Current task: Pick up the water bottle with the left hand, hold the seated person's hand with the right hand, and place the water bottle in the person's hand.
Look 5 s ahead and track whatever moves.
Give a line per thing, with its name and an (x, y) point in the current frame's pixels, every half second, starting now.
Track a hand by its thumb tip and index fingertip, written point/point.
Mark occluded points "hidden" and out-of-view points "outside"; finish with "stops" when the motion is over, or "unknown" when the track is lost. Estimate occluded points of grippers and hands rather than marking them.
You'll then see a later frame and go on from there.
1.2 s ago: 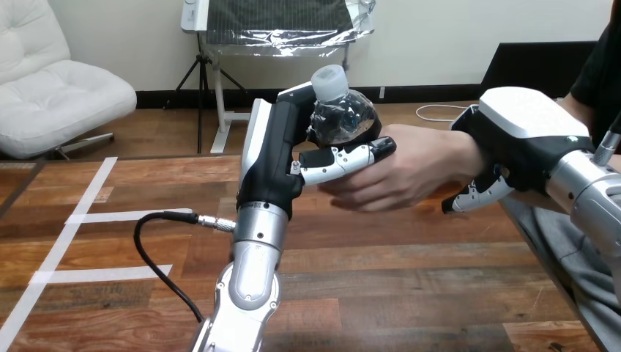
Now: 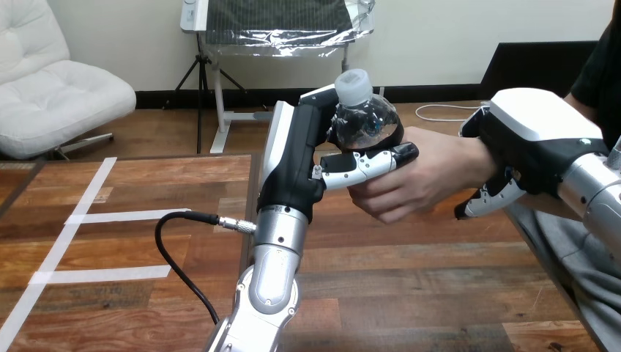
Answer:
clear water bottle with white cap: (371, 148) (375, 152) (384, 164) (398, 168) (405, 172) (411, 179) (417, 191) (429, 208) (442, 222) (453, 227) (465, 231)
left robot hand: (414, 151)/(364, 92) (419, 156)/(374, 98) (433, 170)/(401, 111) (457, 169)/(403, 91) (465, 165)/(399, 78) (463, 164)/(397, 77) (447, 158)/(380, 72) (401, 149)/(346, 72) (350, 155)/(317, 89) (326, 168)/(301, 101) (302, 182)/(284, 114)
right robot hand: (458, 213)/(462, 133) (462, 213)/(456, 133) (462, 217)/(438, 132) (461, 224)/(433, 121) (460, 227)/(431, 121) (454, 227)/(424, 118) (444, 220)/(418, 108) (421, 200)/(410, 89) (394, 183)/(393, 83) (383, 183)/(376, 97) (373, 182)/(359, 111)
human hand on the left: (378, 142)/(349, 188) (384, 147)/(354, 192) (393, 159)/(363, 201) (406, 165)/(371, 204) (411, 171)/(377, 205) (416, 178)/(382, 207) (423, 188)/(389, 210) (436, 204)/(402, 219) (451, 218)/(415, 229) (461, 222)/(426, 234) (472, 227)/(436, 239)
human hand on the right: outside outside (421, 149)/(414, 165) (426, 147)/(414, 163) (426, 146)/(414, 163) (426, 147)/(415, 163) (427, 148)/(416, 164) (425, 151)/(418, 167) (421, 154)/(417, 171) (420, 155)/(415, 175) (419, 156)/(413, 179)

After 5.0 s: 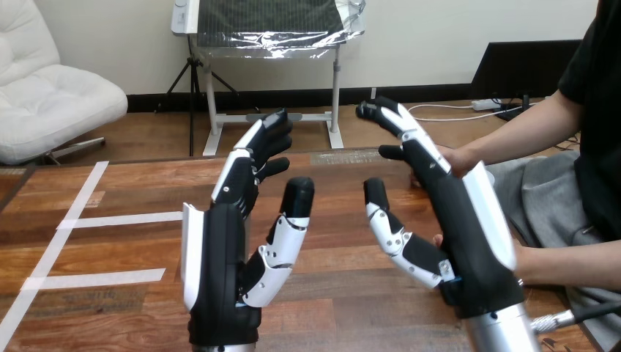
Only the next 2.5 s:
left robot hand: (302, 182)/(284, 114) (292, 193)/(274, 123) (284, 224)/(266, 158) (284, 230)/(266, 166) stops
right robot hand: (373, 182)/(359, 111) (368, 192)/(364, 112) (362, 196)/(364, 112) (360, 200)/(361, 116) (358, 203)/(358, 121) (356, 207)/(355, 125)
human hand on the left: (472, 227)/(436, 239) (484, 222)/(442, 243) stops
human hand on the right: (419, 156)/(413, 179) (421, 152)/(426, 174) stops

